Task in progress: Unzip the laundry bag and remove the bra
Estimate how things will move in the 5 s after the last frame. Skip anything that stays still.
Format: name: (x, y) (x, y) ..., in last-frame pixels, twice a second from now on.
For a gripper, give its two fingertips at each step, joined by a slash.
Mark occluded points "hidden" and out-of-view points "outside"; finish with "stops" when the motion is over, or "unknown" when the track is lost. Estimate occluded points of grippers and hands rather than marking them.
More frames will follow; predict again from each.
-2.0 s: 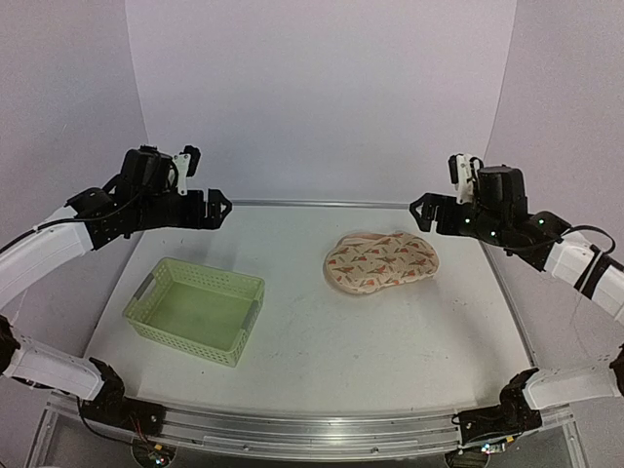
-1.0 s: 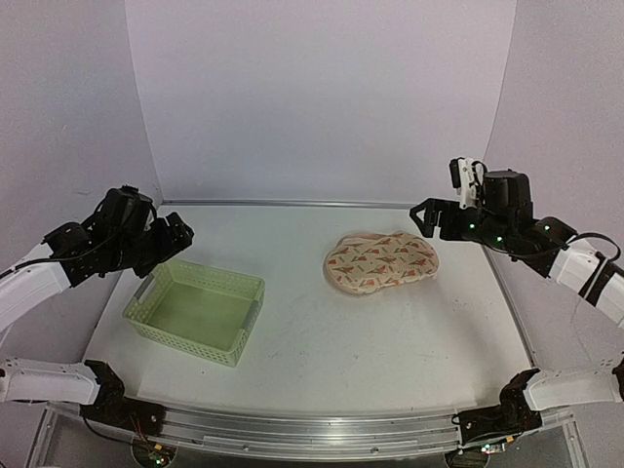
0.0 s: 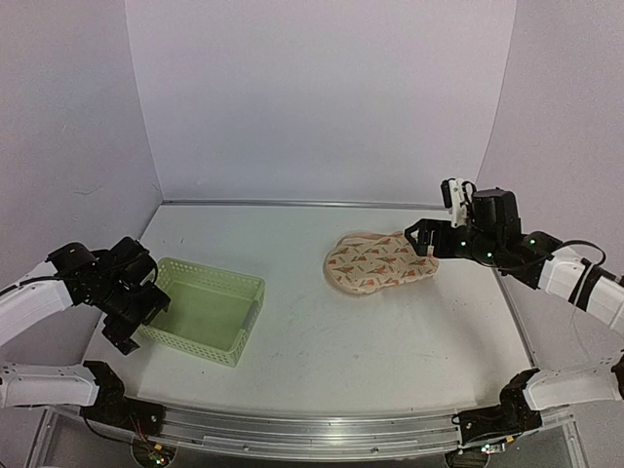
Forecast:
green plastic basket: (196, 310) (196, 310) (197, 310) (209, 308) (221, 297) (238, 276) (257, 260) (264, 265) stops
robot's left gripper: (137, 345)/(164, 311) (161, 344)/(182, 320) (169, 340)/(180, 327) (172, 333)/(176, 329) (176, 309)/(177, 308) (190, 273)/(191, 272) (215, 251)/(216, 251) (225, 254)/(228, 254) (216, 252)/(227, 253) (204, 221)/(231, 222) (201, 219)/(236, 219)
robot's right gripper: (406, 233)/(440, 234) (407, 238)/(440, 239) (407, 239)/(441, 240) (408, 239)/(441, 240) (410, 241)/(443, 241) (410, 241)/(444, 241) (410, 241)/(444, 242) (410, 242)/(443, 243) (409, 245)/(442, 246) (414, 248)/(450, 251) (417, 264)/(451, 271)

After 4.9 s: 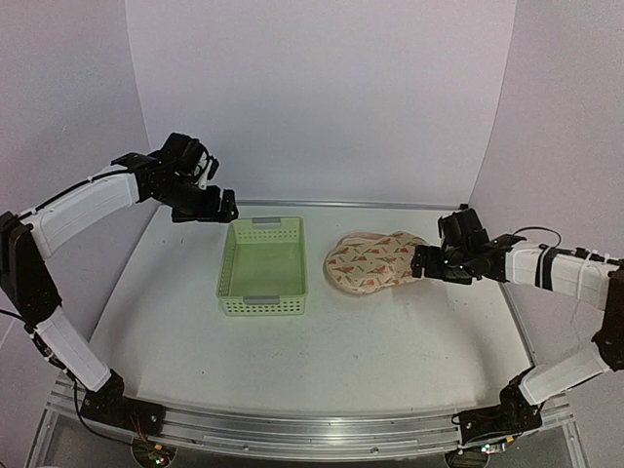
beige patterned laundry bag: (379, 262) (379, 262) (379, 262) (378, 262) (383, 270) (375, 276) (363, 283) (359, 287) stops
robot's left gripper: (200, 216)/(236, 216) (196, 224)/(231, 223) (191, 227)/(225, 226) (190, 226)/(224, 224) (195, 227)/(228, 224) (214, 238)/(243, 231) (224, 239)/(251, 230) stops
robot's right gripper: (413, 264)/(449, 269) (420, 243)/(451, 254) (424, 247)/(448, 260) (425, 254)/(435, 261) (435, 270)/(436, 271) (436, 286)/(437, 287) (410, 303)/(411, 304) (408, 283)/(424, 308) (404, 263)/(433, 271) (373, 263)/(400, 259) (367, 268)/(390, 260)

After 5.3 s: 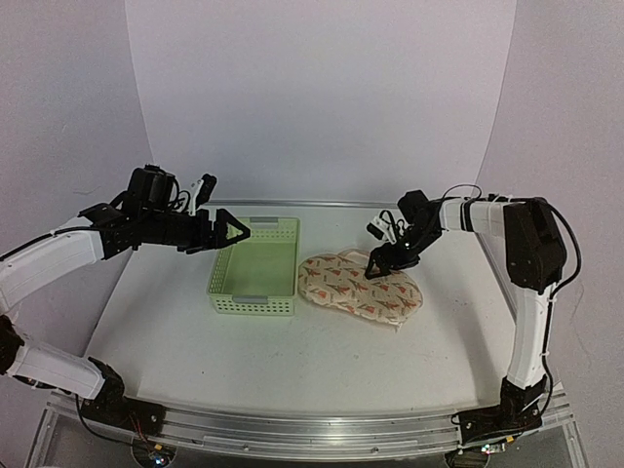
beige patterned laundry bag: (360, 288) (363, 290) (369, 291) (369, 290) (373, 292) (377, 295) (378, 295) (378, 295) (381, 295) (382, 294) (376, 281)
robot's left gripper: (222, 239)/(249, 233) (223, 239)/(249, 234) (225, 241)/(250, 235) (254, 259)/(280, 252) (325, 282)/(351, 268) (334, 294)/(360, 276) (337, 302)/(364, 284) (340, 304)/(366, 285) (350, 303)/(371, 287) (363, 294)/(364, 293) (360, 275)/(362, 274)
robot's right gripper: (367, 277)/(388, 270) (377, 286)/(381, 285) (390, 289)/(391, 289) (388, 288)/(389, 289) (393, 289)/(394, 289) (392, 290)/(403, 295) (395, 276)/(415, 284) (394, 298)/(398, 300) (400, 308)/(400, 308) (398, 302)/(401, 304) (399, 271)/(407, 276)

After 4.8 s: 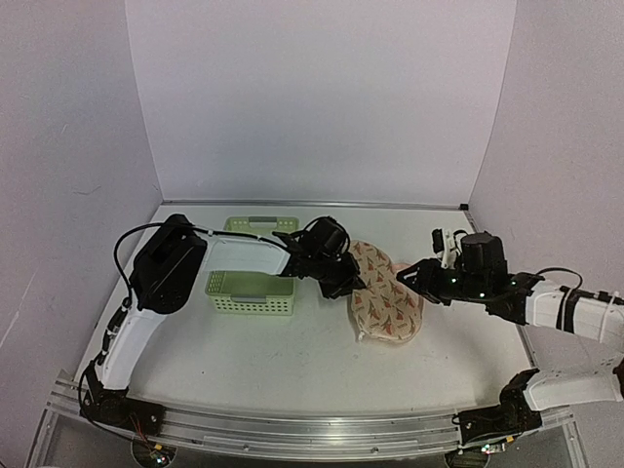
beige patterned laundry bag: (383, 293) (363, 256) (349, 238) (345, 239) (342, 239) (340, 237) (342, 240) (345, 244) (346, 251) (345, 251) (322, 243)
robot's left gripper: (361, 288)/(363, 287) (351, 244)/(352, 242) (330, 223)/(331, 222) (324, 228)/(325, 226) (321, 225)/(322, 223) (321, 224)/(322, 222) (321, 224)/(322, 222) (324, 227)/(325, 225) (327, 235)/(329, 233) (322, 238)/(323, 237) (315, 232)/(316, 231)
robot's right gripper: (398, 275)/(406, 281) (392, 278)/(400, 284) (355, 293)/(372, 302) (332, 279)/(347, 287) (324, 277)/(335, 283) (327, 278)/(331, 281) (329, 279)/(330, 280) (333, 287)/(334, 287) (342, 296)/(342, 296) (353, 297)/(354, 297) (348, 296)/(351, 295)

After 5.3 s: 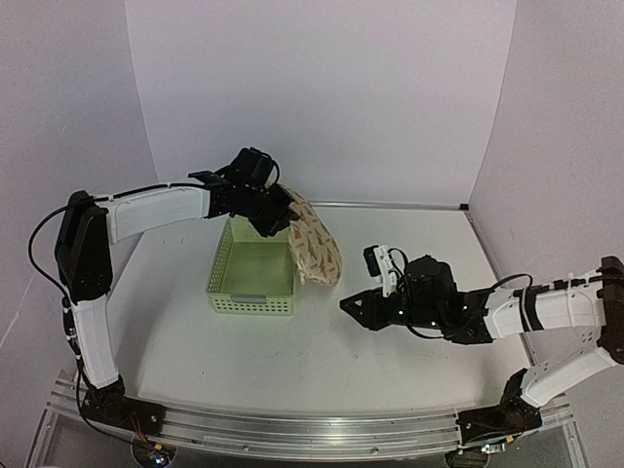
beige patterned laundry bag: (309, 239) (314, 237) (315, 234) (316, 234) (316, 234) (318, 235) (318, 233) (319, 231) (317, 227) (316, 223) (343, 245)
robot's left gripper: (297, 220)/(298, 219) (295, 219)/(296, 217) (298, 213)/(299, 211) (297, 214)/(297, 212) (296, 214)/(297, 212) (296, 214)/(297, 212) (299, 215)/(300, 214) (300, 213)/(301, 212) (306, 215)/(308, 213) (296, 206)/(297, 205) (328, 223)/(329, 222)
robot's right gripper: (341, 304)/(348, 302) (319, 299)/(332, 298) (300, 278)/(314, 281) (304, 276)/(314, 278) (306, 278)/(309, 279) (309, 281)/(309, 281) (318, 288)/(318, 288) (333, 299)/(334, 299) (348, 305)/(348, 305) (360, 287)/(360, 287) (378, 306)/(378, 306)

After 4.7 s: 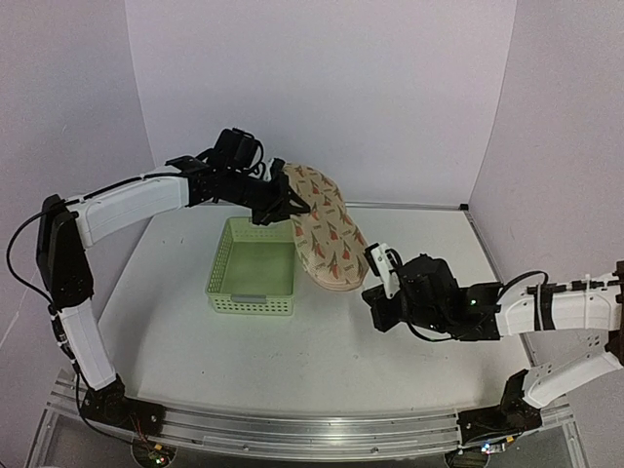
beige patterned laundry bag: (325, 228) (360, 260) (346, 294) (341, 296) (337, 290) (336, 282) (337, 278) (337, 276) (361, 284) (353, 292) (335, 292)
robot's left gripper: (306, 212)/(308, 210) (340, 240)/(347, 235) (336, 254)/(347, 245) (322, 270)/(344, 258) (312, 319)/(333, 300) (318, 315)/(334, 291) (321, 324)/(333, 300) (328, 318)/(337, 299) (330, 309)/(333, 303) (321, 299)/(321, 298) (299, 294)/(299, 294)
robot's right gripper: (365, 294)/(365, 294) (387, 318)/(387, 318) (389, 333)/(389, 333) (378, 338)/(378, 338) (365, 332)/(365, 332) (360, 315)/(360, 315) (355, 312)/(355, 312) (356, 312)/(356, 312) (357, 327)/(357, 327) (347, 331)/(347, 331) (336, 336)/(336, 336)

